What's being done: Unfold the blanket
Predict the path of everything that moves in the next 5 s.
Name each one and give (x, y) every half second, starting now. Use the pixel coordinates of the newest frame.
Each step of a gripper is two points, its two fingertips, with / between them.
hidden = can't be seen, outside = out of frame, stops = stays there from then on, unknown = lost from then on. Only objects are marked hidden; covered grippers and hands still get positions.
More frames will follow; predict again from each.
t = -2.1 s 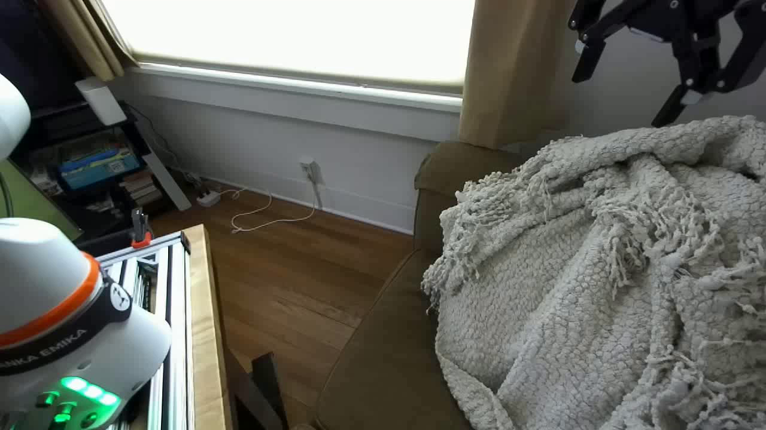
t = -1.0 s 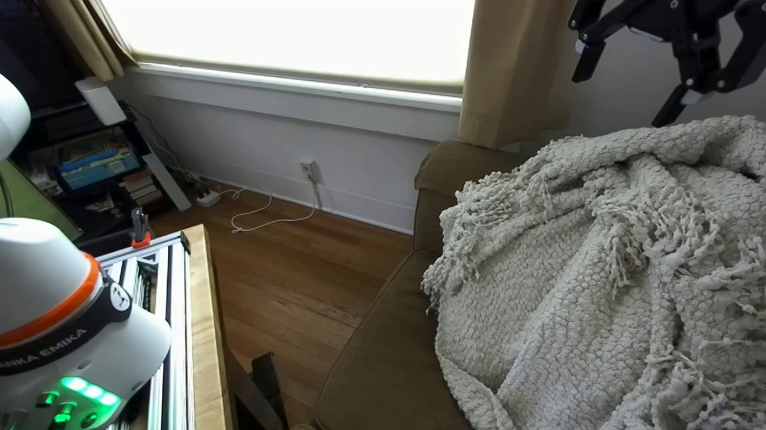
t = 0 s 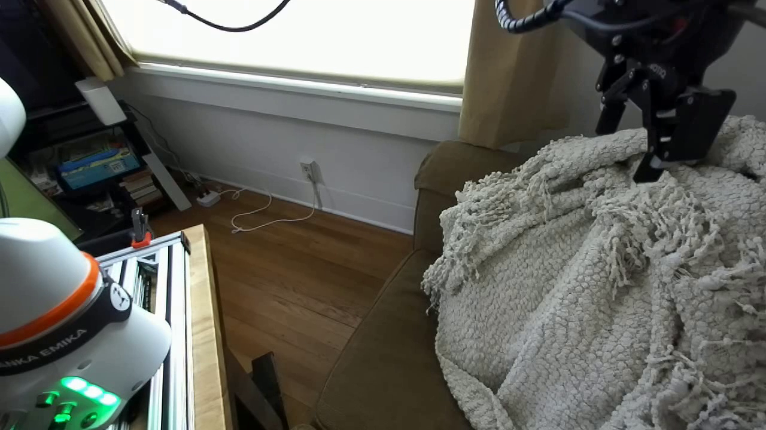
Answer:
gripper: (644, 179)/(604, 136) (627, 234)/(618, 188) (623, 232)/(621, 188) (628, 244)/(629, 201) (638, 246)/(637, 223) (655, 254)/(655, 252) (648, 270)/(648, 269) (709, 235)/(708, 234) outside outside outside

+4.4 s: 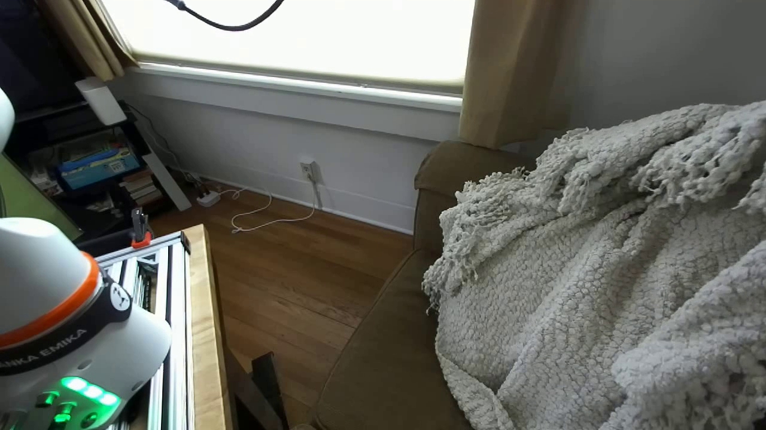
white knitted fringed blanket: (624, 283) (620, 288) (616, 292) stops
gripper: outside outside outside outside outside outside outside outside (667, 210)/(631, 170) (637, 241)/(607, 199) (641, 257)/(614, 217)

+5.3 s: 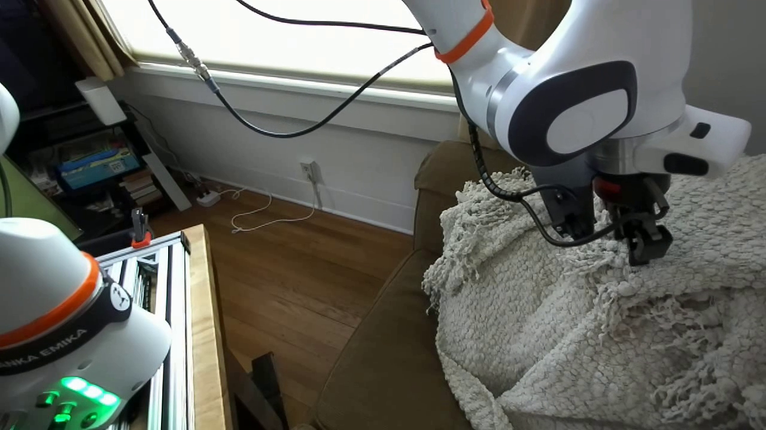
white knitted fringed blanket: (613, 295) (613, 295) (616, 292) (619, 288) (619, 288) (623, 280) (625, 275) (623, 277) (622, 280) (620, 283) (616, 289)
gripper: (637, 262)/(621, 238) (632, 255)/(631, 254) (737, 169)/(735, 167) outside outside outside outside outside outside outside outside

